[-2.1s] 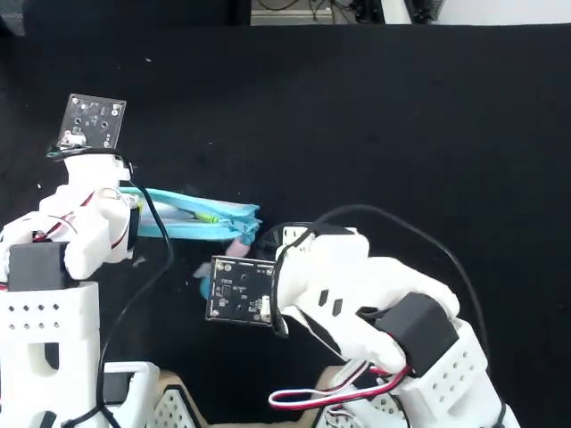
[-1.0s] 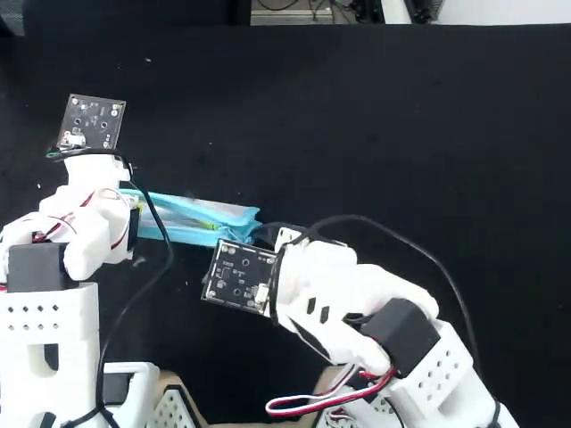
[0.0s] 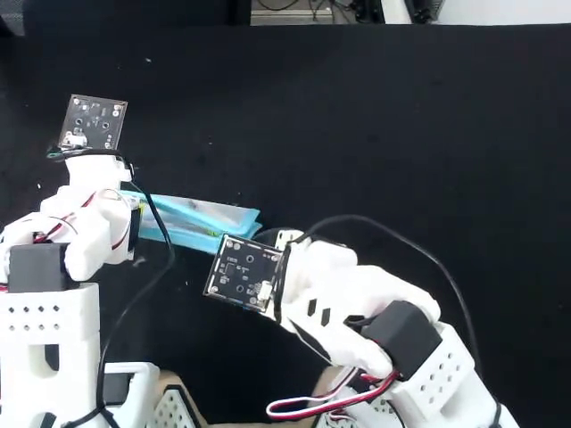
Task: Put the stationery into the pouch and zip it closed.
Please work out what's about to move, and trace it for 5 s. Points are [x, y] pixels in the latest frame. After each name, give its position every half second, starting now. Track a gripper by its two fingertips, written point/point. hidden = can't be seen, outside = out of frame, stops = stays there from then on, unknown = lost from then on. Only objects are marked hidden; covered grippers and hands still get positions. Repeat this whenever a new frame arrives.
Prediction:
right gripper: [236, 251]/[245, 242] [236, 250]/[244, 239] [235, 254]/[241, 247] [234, 258]/[238, 252] [231, 260]/[236, 255] [233, 262]/[237, 256] [237, 247]/[242, 240] [232, 223]/[238, 214] [229, 216]/[235, 207] [228, 213]/[233, 204] [224, 208]/[229, 199]

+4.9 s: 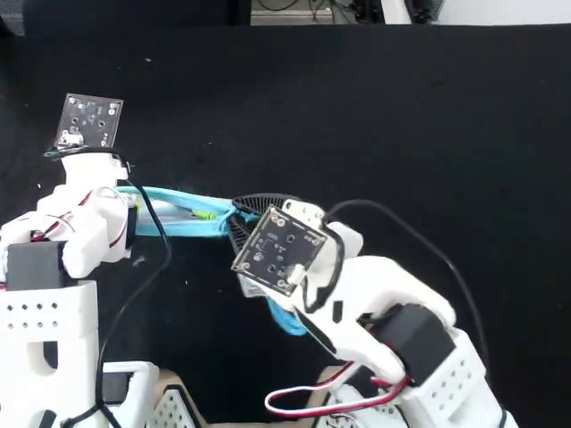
blue-trimmed mesh pouch: [179, 214] [178, 212] [177, 209] [177, 206] [176, 197] [176, 185] [176, 191] [185, 224] [194, 258] [199, 278] [199, 278]
left gripper: [120, 203]/[128, 205] [122, 201]/[130, 203] [122, 197]/[131, 199] [119, 190]/[133, 191] [109, 185]/[137, 182] [95, 180]/[141, 174] [91, 177]/[138, 168] [89, 181]/[141, 172] [87, 186]/[144, 177] [92, 190]/[152, 182] [103, 197]/[160, 192]
right gripper: [227, 211]/[232, 202] [212, 196]/[217, 187] [199, 184]/[204, 174] [195, 179]/[200, 169] [198, 179]/[203, 169] [206, 181]/[211, 172] [205, 183]/[211, 173] [215, 197]/[231, 177] [226, 211]/[251, 181] [235, 239]/[262, 204] [241, 292]/[259, 262]

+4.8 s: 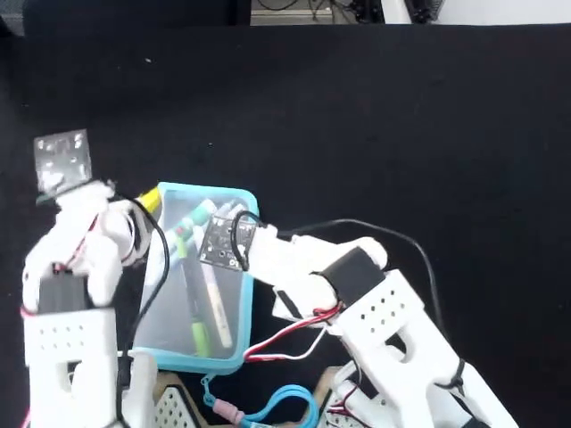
blue-trimmed mesh pouch: [199, 278] [199, 278] [199, 278] [199, 278] [199, 278] [198, 278] [196, 277] [209, 237] [212, 224] stops
left gripper: [103, 193]/[161, 186] [103, 203]/[159, 200] [62, 207]/[113, 189] [73, 206]/[125, 193] [37, 217]/[76, 195] [0, 225]/[19, 193] stops
right gripper: [239, 267]/[260, 236] [243, 328]/[257, 300] [238, 350]/[248, 325] [228, 344]/[237, 320] [214, 361]/[222, 339] [211, 368]/[217, 351] [211, 368]/[216, 358] [221, 333]/[226, 324] [231, 326]/[237, 316] [240, 344]/[249, 328] [247, 330]/[255, 319]

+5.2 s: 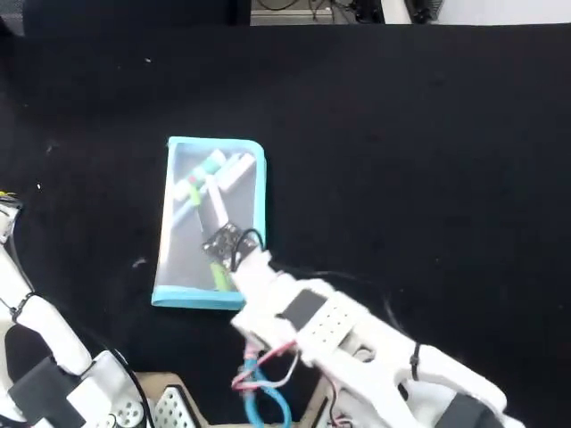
left gripper: [0, 226]/[16, 193] [0, 226]/[16, 193] [0, 226]/[16, 193] [0, 226]/[18, 195] [0, 223]/[26, 194] [14, 213]/[52, 190] [30, 209]/[65, 189] [46, 205]/[79, 189] [47, 193]/[76, 181] stops
right gripper: [250, 325]/[258, 315] [272, 300]/[279, 293] [268, 317]/[276, 309] [266, 315]/[274, 307] [266, 311]/[274, 304] [267, 307]/[276, 299] [248, 248]/[265, 234] [228, 189]/[254, 169] [227, 259]/[252, 240] [247, 302]/[269, 284] [245, 312]/[267, 295]

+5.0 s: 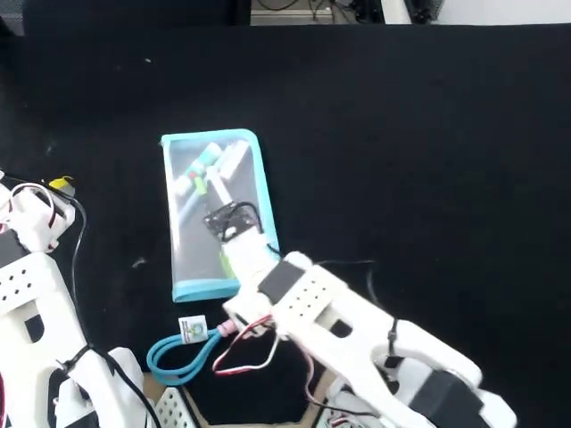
right gripper: [245, 312]/[267, 295] [239, 317]/[259, 301] [259, 297]/[279, 281] [258, 299]/[277, 285] [254, 309]/[269, 298] [265, 307]/[275, 298] [274, 303]/[283, 296] [275, 304]/[284, 297] [305, 277]/[315, 271] [304, 277]/[313, 271] [306, 282]/[315, 276]

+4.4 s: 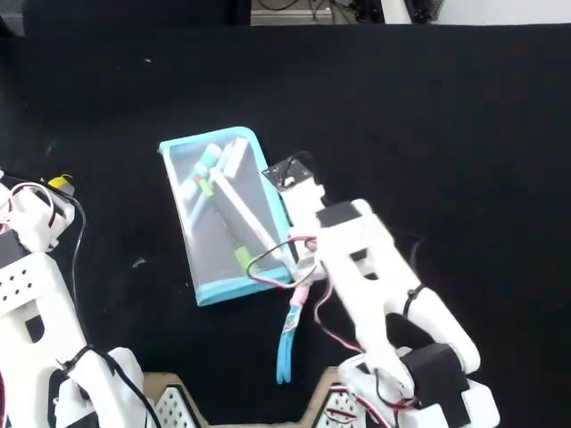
right gripper: [303, 276]/[313, 270] [305, 281]/[315, 275] [307, 287]/[317, 280] [317, 283]/[325, 276] [338, 266]/[345, 258] [336, 272]/[344, 264] [336, 270]/[341, 261] [335, 268]/[339, 259] [335, 267]/[339, 258] [333, 267]/[337, 258] [331, 264]/[336, 255]

